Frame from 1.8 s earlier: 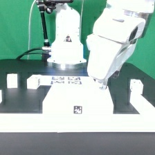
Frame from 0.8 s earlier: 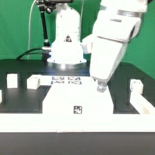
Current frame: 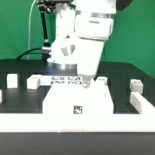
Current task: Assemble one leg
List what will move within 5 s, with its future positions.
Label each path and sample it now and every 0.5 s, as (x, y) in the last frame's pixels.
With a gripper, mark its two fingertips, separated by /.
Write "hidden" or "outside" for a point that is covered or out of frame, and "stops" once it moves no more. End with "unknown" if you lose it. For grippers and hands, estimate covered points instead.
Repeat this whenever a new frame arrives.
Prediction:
white square tabletop: (78, 100) (78, 100) (78, 100) (78, 100) (77, 100) (78, 100) (86, 101) (90, 101) (102, 103) (105, 103) (107, 103)
gripper: (85, 88)/(87, 78) (80, 87)/(80, 80) (82, 89)/(82, 82) (82, 96)/(83, 87) (81, 95)/(82, 89) (82, 92)/(82, 91) (81, 92)/(81, 92) (84, 95)/(84, 94) (93, 96)/(92, 95) (102, 97)/(101, 97) (103, 98)/(103, 96)

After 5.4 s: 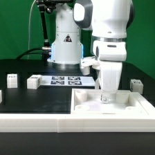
gripper: (104, 101)/(102, 93) (106, 98)/(103, 90) (111, 86)/(109, 79) (109, 85)/(116, 79) (117, 83)/(133, 79) (120, 82)/(139, 80) (127, 83)/(149, 81) (128, 81)/(149, 81) (127, 81)/(148, 81) (126, 83)/(148, 84) (124, 87)/(145, 88)

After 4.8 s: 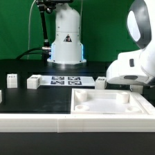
white table leg: (137, 86) (137, 86) (136, 86) (134, 84) (134, 74) (134, 70) (128, 63) (128, 64) (132, 66) (133, 69) (134, 74)
gripper: (125, 86)/(146, 87) (122, 88)/(142, 89) (127, 88)/(140, 89) (129, 88)/(138, 89) (127, 72)/(137, 72) (131, 74)/(141, 74) (124, 64)/(135, 64) (123, 63)/(134, 63) (125, 62)/(136, 61) (125, 62)/(137, 61) (130, 69)/(143, 69)

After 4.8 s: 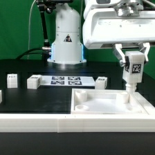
white table leg: (133, 71) (135, 79) (136, 88) (137, 92) (137, 94) stops
gripper: (127, 63)/(139, 63) (131, 78)/(144, 77) (129, 83)/(142, 82) (131, 91)/(143, 90) (131, 91)/(143, 90) (124, 92)/(150, 89) (126, 81)/(153, 79) (125, 87)/(152, 84) (123, 86)/(149, 82) (129, 86)/(145, 83) (131, 86)/(144, 84)

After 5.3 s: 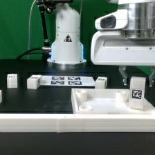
gripper: (131, 85)/(145, 85) (136, 84)/(147, 87) (130, 83)/(154, 88) (125, 84)/outside (124, 87)/(153, 86) (130, 87)/(147, 86) (132, 87)/(146, 87) (134, 87)/(146, 89) (133, 86)/(149, 89) (127, 87)/outside (129, 89)/outside

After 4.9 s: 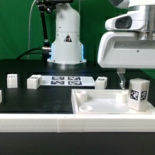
gripper: (128, 89)/outside (129, 90)/(154, 88) (135, 90)/(146, 89) (134, 90)/(147, 90) (133, 89)/(147, 91) (133, 89)/(145, 91) (130, 88)/(149, 92) (124, 89)/outside (124, 90)/(154, 91) (127, 90)/(150, 90) (133, 90)/(146, 90)

